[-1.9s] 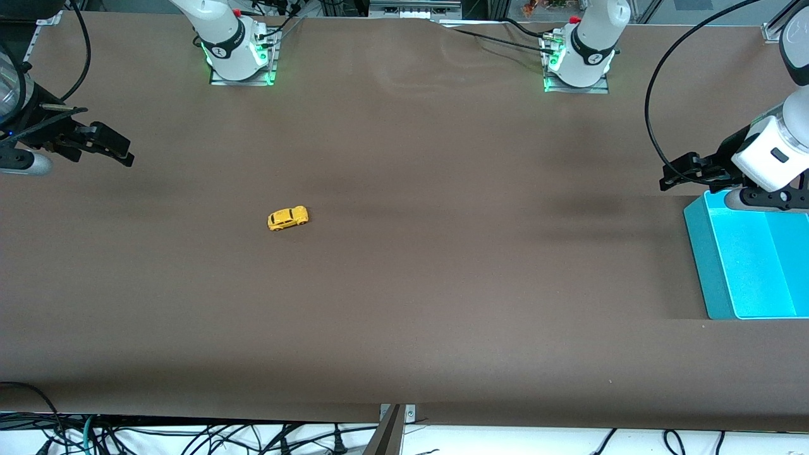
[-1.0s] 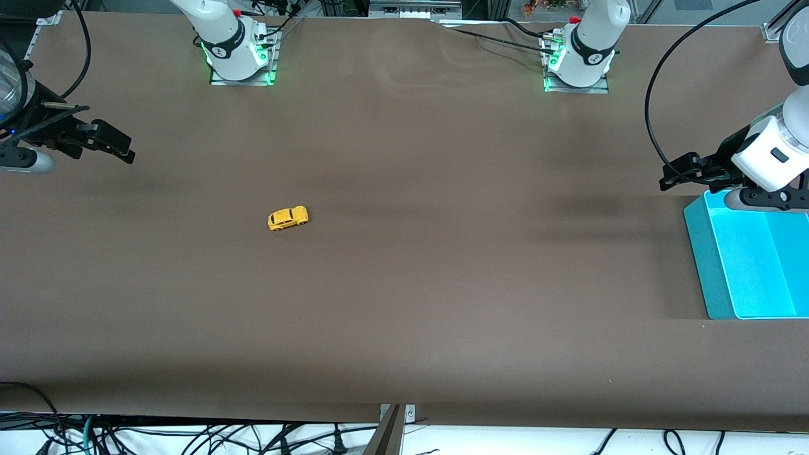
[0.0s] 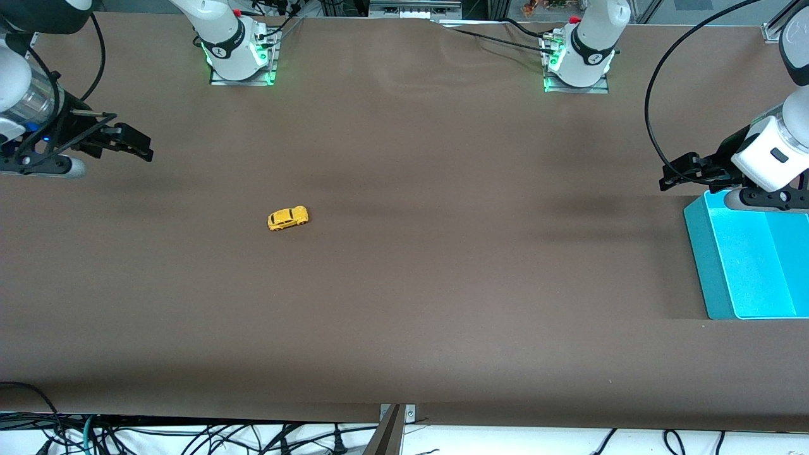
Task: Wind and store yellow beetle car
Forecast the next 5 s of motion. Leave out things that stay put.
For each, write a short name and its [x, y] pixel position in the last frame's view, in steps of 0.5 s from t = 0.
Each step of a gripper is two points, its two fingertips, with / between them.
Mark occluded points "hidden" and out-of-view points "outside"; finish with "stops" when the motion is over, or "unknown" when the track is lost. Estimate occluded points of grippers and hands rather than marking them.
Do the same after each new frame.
yellow toy beetle car: [288, 217] [288, 217] [288, 217] [288, 217] [288, 217] [288, 217] [287, 217] [283, 218] [285, 218] [282, 217] [259, 216]
robot's right gripper: [102, 154]/[148, 157] [137, 166]/[180, 153] [196, 203]/[223, 172] [237, 224]/[243, 189] [277, 225]/[274, 194] [286, 225]/[281, 196] [289, 223]/[286, 205] [283, 226]/[281, 212] [282, 225]/[285, 210] [284, 223]/[286, 209] [244, 223]/[246, 209]

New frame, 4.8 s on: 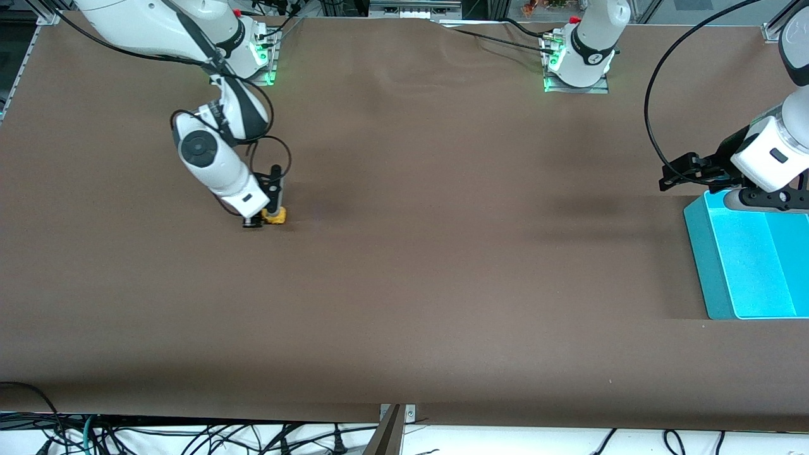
yellow toy beetle car: [265, 216] [248, 216] [235, 216] [235, 216] [232, 216] [213, 215] [202, 215] [204, 215] [223, 215] [307, 228] [468, 254]
robot's right gripper: [265, 223]/[266, 209] [238, 223]/[240, 209] [238, 223]/[240, 209] [238, 223]/[240, 209] [232, 224]/[234, 209] [202, 223]/[204, 209] [199, 223]/[201, 208] [199, 223]/[200, 208] [191, 224]/[194, 193] [181, 230]/[184, 196] [166, 240]/[178, 204]

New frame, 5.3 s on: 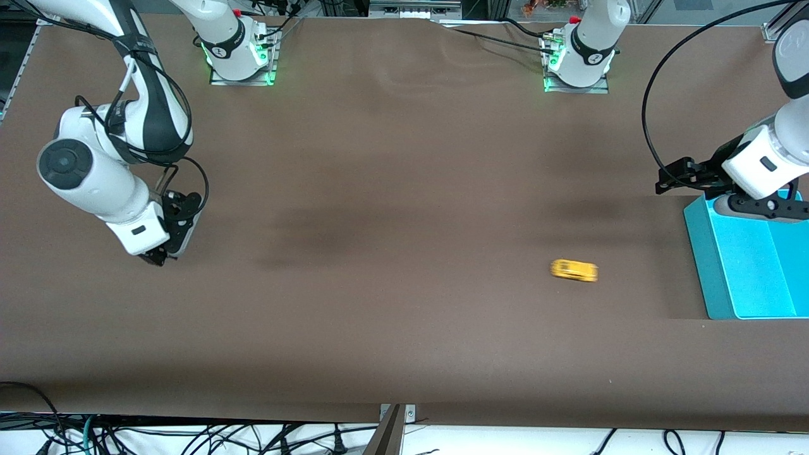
yellow toy beetle car: [574, 270] [674, 286] [678, 287] [678, 287] [678, 287] [678, 287] [678, 287] [680, 290] [691, 280] [724, 256] [771, 234]
robot's left gripper: [659, 189]/[704, 195] [656, 190]/[695, 212] [682, 211]/[706, 246] [677, 250]/[689, 286] [691, 269]/[702, 303] [688, 275]/[700, 308] [674, 272]/[686, 304] [677, 282]/[684, 299] [684, 275]/[691, 293] [726, 246]/[734, 266] [769, 226]/[776, 244]
robot's right gripper: [173, 259]/[190, 223] [165, 256]/[194, 224] [131, 202]/[172, 182] [78, 159]/[125, 154] [62, 144]/[112, 143] [39, 150]/[91, 151] stops

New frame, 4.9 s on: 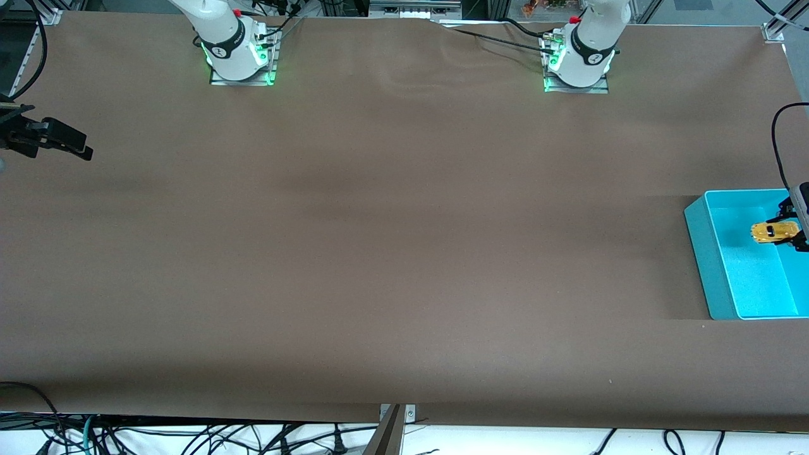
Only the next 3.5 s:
yellow toy beetle car: [775, 231] [756, 243] [742, 253] stops
robot's left gripper: [771, 224]/[778, 243] [748, 241]/[754, 258] [737, 246]/[743, 263] [763, 241]/[778, 274] [776, 221]/[802, 255] [736, 218]/[774, 247] [705, 200]/[748, 217] [672, 190]/[716, 198]

